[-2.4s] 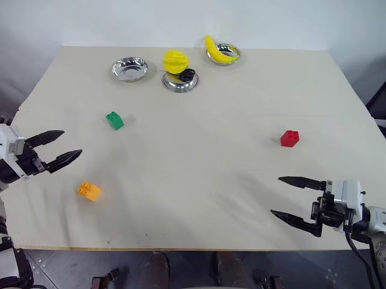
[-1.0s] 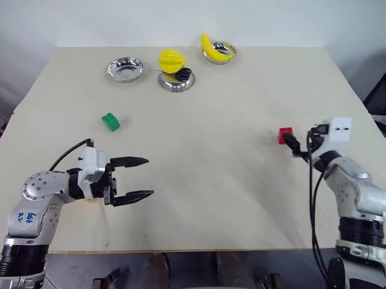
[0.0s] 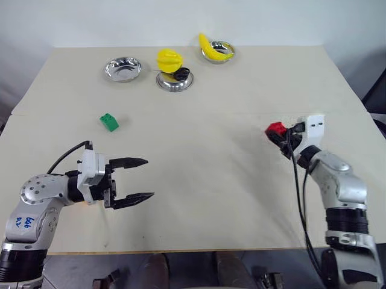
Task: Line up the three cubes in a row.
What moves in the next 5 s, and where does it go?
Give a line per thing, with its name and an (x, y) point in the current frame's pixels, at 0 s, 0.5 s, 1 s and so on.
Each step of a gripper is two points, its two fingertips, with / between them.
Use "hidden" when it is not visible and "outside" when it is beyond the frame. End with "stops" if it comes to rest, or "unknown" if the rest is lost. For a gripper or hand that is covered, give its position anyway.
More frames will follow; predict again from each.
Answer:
red toy block: (276, 131) (246, 162) (240, 173) (240, 174) (244, 175) (244, 175) (240, 174) (239, 173) (242, 174) stops
green toy block: (109, 122) (109, 123) (109, 123) (109, 123) (115, 121) (114, 121) (110, 122) (110, 122) (154, 142) (195, 164) (203, 168)
orange toy block: (84, 196) hidden hidden (85, 196) (90, 192) (89, 192) (85, 196) (84, 195) (90, 193) hidden (99, 190)
left gripper: (148, 162)/(154, 193) (148, 167)/(153, 198) (147, 166)/(153, 197) (91, 141)/(110, 164) (44, 163)/(67, 174) (74, 122)/(97, 133) (100, 117)/(119, 127) (107, 122)/(117, 127) (153, 139)/(155, 149) (193, 158)/(194, 171) (201, 163)/(201, 174)
right gripper: (276, 128)/(266, 132) (245, 155)/(242, 170) (235, 161)/(237, 182) (241, 142)/(245, 175) (236, 144)/(236, 179) (250, 129)/(241, 160) (272, 127)/(254, 152) (277, 131)/(257, 154) (286, 145)/(270, 170) (290, 154)/(276, 181) (288, 154)/(272, 180)

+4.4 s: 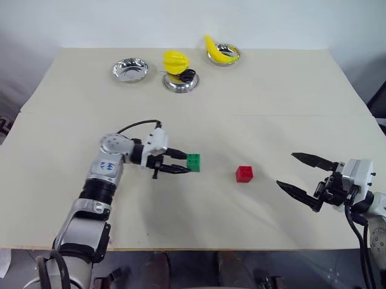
green toy block: (193, 163) (204, 167) (200, 169) (197, 172) (196, 172) (191, 173) (196, 173) (197, 173) stops
orange toy block: hidden (99, 190) hidden hidden (94, 192) (87, 197) (92, 193) (93, 193) (94, 193) (112, 182) (141, 163)
left gripper: (191, 157)/(192, 170) (202, 163)/(201, 174) (198, 164)/(197, 176) (194, 161)/(192, 183) (172, 148)/(170, 175) (94, 124)/(109, 150) (5, 197)/(33, 208) (39, 195)/(67, 202) (73, 193)/(102, 197) (107, 180)/(128, 186) (141, 160)/(150, 171)
right gripper: (291, 154)/(276, 181) (288, 154)/(273, 180) (286, 154)/(271, 180) (283, 152)/(267, 178) (277, 151)/(263, 177) (256, 148)/(249, 177) (232, 175)/(237, 214) (233, 174)/(238, 214) (234, 174)/(239, 213) (245, 176)/(247, 213) (262, 179)/(261, 214)

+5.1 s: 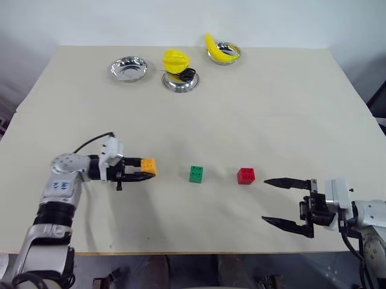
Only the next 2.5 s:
orange toy block: (148, 167) (162, 167) (157, 165) stops
left gripper: (148, 162)/(156, 175) (162, 161)/(168, 175) (157, 159)/(163, 173) (155, 154)/(155, 179) (132, 150)/(133, 179) (101, 169)/(107, 194)
right gripper: (264, 181)/(261, 217) (267, 183)/(262, 219) (266, 183)/(262, 219) (266, 180)/(263, 215) (273, 183)/(269, 217) (304, 187)/(297, 217)

